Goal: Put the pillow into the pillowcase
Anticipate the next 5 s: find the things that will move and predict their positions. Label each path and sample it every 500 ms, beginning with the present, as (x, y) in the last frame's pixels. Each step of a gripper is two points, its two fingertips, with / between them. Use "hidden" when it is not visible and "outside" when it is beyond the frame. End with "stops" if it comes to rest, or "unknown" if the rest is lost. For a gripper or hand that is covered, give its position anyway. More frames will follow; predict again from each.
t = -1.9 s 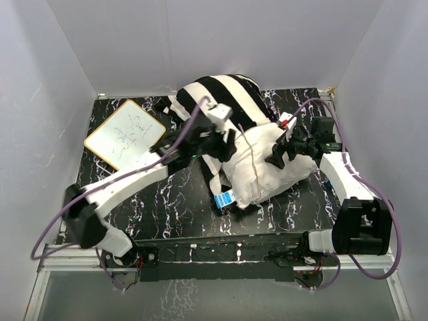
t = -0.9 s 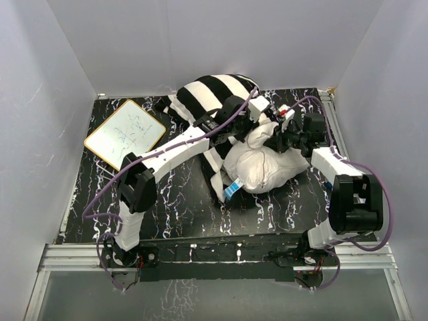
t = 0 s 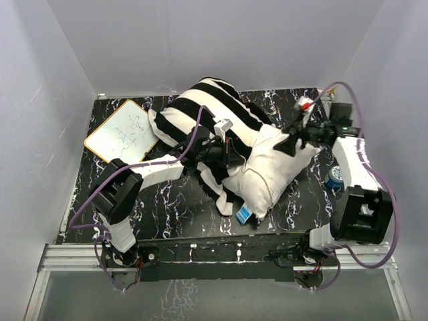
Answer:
white pillow: (237, 145) (237, 145) (234, 152) (226, 169) (223, 176) (223, 176) (229, 163) (223, 157) (226, 153) (220, 157) (212, 142)
black and white striped pillowcase: (209, 129) (210, 133) (208, 148) (198, 165) (193, 171) (194, 171) (202, 163) (199, 159) (200, 155) (204, 156) (196, 140)
robot's left gripper: (246, 163)/(246, 163) (252, 154)/(253, 155) (287, 116)/(287, 117) (248, 176)/(255, 181) (229, 124)/(248, 127) (238, 140)/(242, 141) (259, 118)/(261, 119) (263, 135)/(264, 135) (262, 140)/(263, 140) (277, 113)/(278, 113) (281, 105)/(282, 106)
robot's right gripper: (273, 146)/(282, 130) (274, 150)/(276, 148) (275, 87)/(276, 85) (264, 155)/(265, 153) (263, 162)/(263, 159) (262, 162)/(262, 160) (263, 125)/(265, 122) (253, 138)/(255, 136) (287, 140)/(298, 119) (261, 146)/(263, 143) (258, 124)/(260, 123)

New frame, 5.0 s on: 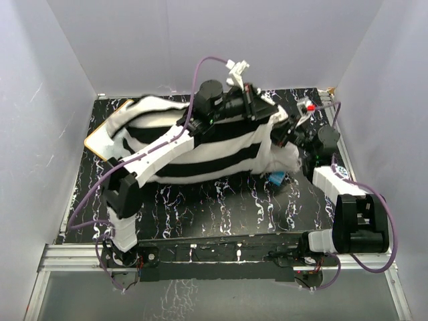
white pillow: (211, 141) (218, 153) (223, 159) (225, 156) (226, 154) (222, 153) (218, 150) (215, 138) (215, 128) (234, 119) (233, 122)
black and white striped pillowcase: (195, 139) (196, 149) (197, 153) (198, 149) (199, 145) (198, 142) (197, 139) (192, 133) (195, 126) (214, 114) (213, 113)
robot's left gripper: (278, 109)/(279, 109) (260, 125)/(261, 124) (263, 116)/(264, 115) (280, 121)/(281, 120) (246, 133)/(263, 134) (207, 193)/(222, 192) (224, 200)/(236, 198) (247, 182)/(249, 182) (251, 167)/(252, 166) (298, 113)/(298, 113) (229, 161)/(230, 160)
robot's right gripper: (258, 128)/(260, 127) (271, 135)/(277, 121) (279, 162)/(289, 152) (261, 138)/(262, 138) (285, 136)/(299, 127) (272, 183)/(271, 155) (261, 198)/(256, 175) (251, 153)/(252, 150) (249, 133)/(251, 132) (301, 106)/(303, 106) (236, 139)/(238, 137)

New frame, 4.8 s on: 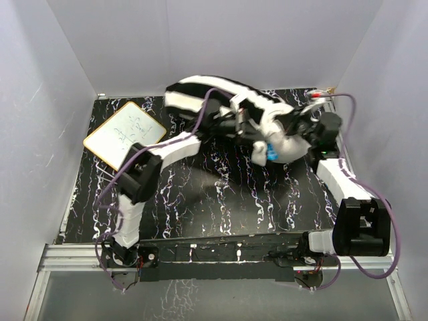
white pillow: (242, 118) (215, 131) (202, 134) (205, 135) (206, 136) (204, 130) (193, 107) (191, 102) (196, 106) (221, 113) (222, 117)
black and white striped pillowcase: (221, 110) (196, 118) (184, 120) (184, 119) (184, 120) (181, 119) (179, 113) (180, 113) (185, 116) (216, 125) (220, 126)
small yellow-framed whiteboard: (124, 136) (122, 135) (120, 130) (119, 127) (119, 127) (119, 127) (119, 128) (119, 128) (120, 128) (127, 125) (129, 124)
robot's left gripper: (266, 139)/(267, 138) (206, 187)/(212, 183) (188, 205)/(201, 202) (195, 163)/(212, 172) (248, 159)/(265, 181) (239, 156)/(240, 158) (206, 89)/(209, 91) (201, 89)/(204, 91) (204, 97)/(206, 98) (212, 101)/(218, 105) (217, 104)/(236, 126)
robot's right gripper: (273, 116)/(275, 115) (218, 162)/(220, 160) (211, 153)/(212, 151) (215, 157)/(215, 138) (294, 131)/(308, 126) (293, 134)/(304, 131) (260, 147)/(269, 144) (226, 133)/(234, 140) (221, 130)/(221, 131) (244, 125)/(243, 125) (250, 142)/(250, 142)

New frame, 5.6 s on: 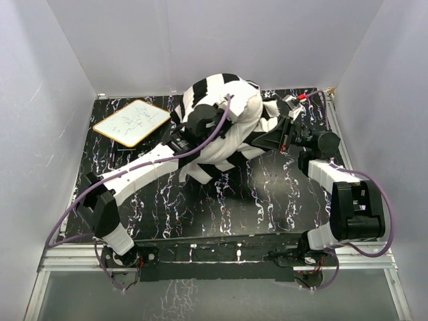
white pillow: (223, 120) (238, 120) (249, 134) (253, 138) (254, 138) (256, 140) (262, 143) (265, 145) (260, 144) (255, 144) (254, 141)
black and white striped pillowcase: (223, 126) (238, 122) (261, 120) (265, 128) (265, 129) (268, 130) (275, 133) (278, 134) (277, 132) (275, 130) (276, 128)
robot's left gripper: (228, 115)/(230, 117) (242, 114)/(244, 117) (240, 156)/(241, 158) (236, 174)/(236, 176) (236, 176)/(237, 178) (236, 176)/(237, 178) (235, 173)/(236, 175) (239, 175)/(241, 176) (215, 166)/(225, 173) (208, 172)/(218, 190) (248, 178)/(249, 195)
robot's right gripper: (252, 141)/(251, 141) (244, 140)/(244, 140) (237, 170)/(237, 169) (257, 201)/(254, 179) (276, 223)/(266, 202) (267, 203)/(263, 196) (240, 204)/(238, 202) (210, 219)/(209, 217) (239, 192)/(237, 181) (261, 165)/(268, 156) (265, 164)/(270, 159)

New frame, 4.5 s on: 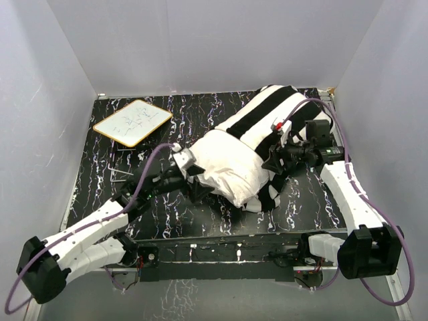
white pillow: (255, 144) (254, 141) (255, 131) (255, 130) (265, 132) (272, 135) (276, 138) (276, 139) (277, 139) (280, 139) (254, 129)
black and white striped pillowcase: (275, 130) (276, 129) (279, 123) (280, 122) (287, 132) (296, 136) (303, 138) (303, 139) (303, 140) (300, 131) (254, 113)
robot's left gripper: (206, 171)/(215, 188) (249, 178)/(249, 197) (237, 173)/(237, 175) (237, 173)/(238, 176) (241, 158)/(242, 160) (249, 160)/(252, 164) (221, 164)/(229, 173) (197, 135)/(215, 131) (218, 135)/(220, 135) (235, 142)/(236, 142) (234, 143)/(235, 144)
robot's right gripper: (262, 165)/(268, 155) (265, 164)/(270, 159) (265, 163)/(272, 156) (262, 158)/(264, 157) (233, 168)/(233, 167) (245, 166)/(246, 165) (256, 171)/(260, 163) (251, 114)/(265, 99) (247, 111)/(250, 109) (229, 115)/(230, 114) (212, 131)/(213, 130)

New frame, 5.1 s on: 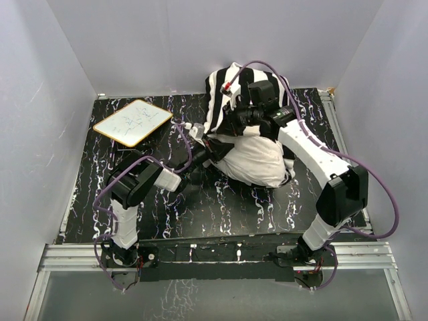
white pillow: (250, 128) (241, 132) (239, 135) (239, 134) (239, 123) (240, 118) (241, 123) (240, 126) (238, 129) (238, 126) (241, 118)
robot's left gripper: (231, 142)/(233, 143) (202, 155)/(214, 158) (200, 170)/(212, 183) (254, 175)/(253, 200) (252, 153)/(252, 156) (247, 126)/(249, 128) (257, 140)/(262, 144) (241, 145)/(248, 155) (200, 155)/(214, 162) (164, 152)/(178, 147) (172, 167)/(184, 160)
robot's right gripper: (215, 132)/(216, 131) (218, 151)/(223, 135) (276, 152)/(291, 137) (276, 170)/(289, 158) (269, 159)/(270, 157) (249, 158)/(249, 156) (269, 167)/(271, 165) (272, 175)/(278, 170) (267, 168)/(267, 140) (207, 186)/(197, 161) (211, 150)/(212, 147)

